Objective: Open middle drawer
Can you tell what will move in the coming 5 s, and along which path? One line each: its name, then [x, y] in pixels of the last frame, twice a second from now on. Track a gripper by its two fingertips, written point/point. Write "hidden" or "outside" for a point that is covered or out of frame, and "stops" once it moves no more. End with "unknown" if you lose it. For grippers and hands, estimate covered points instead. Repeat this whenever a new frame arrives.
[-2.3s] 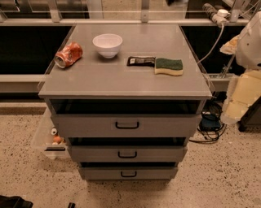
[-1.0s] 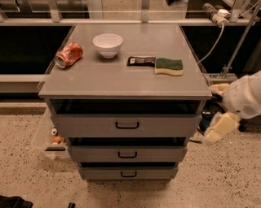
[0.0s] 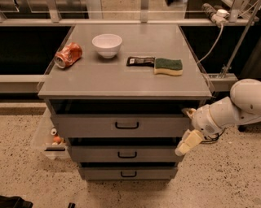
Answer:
robot gripper: [183, 110]/[178, 154] [183, 111]/[178, 154] [186, 112]/[182, 157] [186, 113]/[180, 163] [186, 113]/[177, 169] [166, 138]/[161, 184] [154, 153]/[150, 195] [152, 163]/[141, 205] [153, 165]/[137, 206] [151, 160]/[137, 203] [150, 147]/[138, 188]

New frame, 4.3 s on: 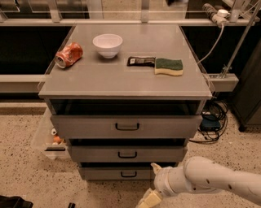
robot gripper: [152, 164]/[137, 206] [150, 152]/[138, 193] [149, 148]/[138, 189] [150, 146]/[139, 187] [154, 139]/[142, 179] [154, 140]/[142, 179] [155, 139]/[143, 176] [158, 139]/[145, 173] [159, 139]/[146, 172] [159, 139]/[146, 173] [159, 141]/[149, 177]

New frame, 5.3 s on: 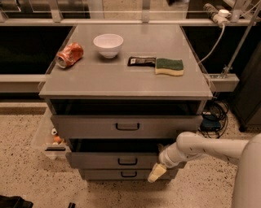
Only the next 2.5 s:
gray drawer with black handle: [127, 155] [127, 156] [127, 157] [127, 159] [127, 162] [126, 164]
robot gripper: [159, 145]/[150, 181] [160, 148]/[153, 186] [160, 151]/[153, 190] [159, 154]/[153, 193] [157, 159]/[153, 199] [156, 164]/[153, 205]

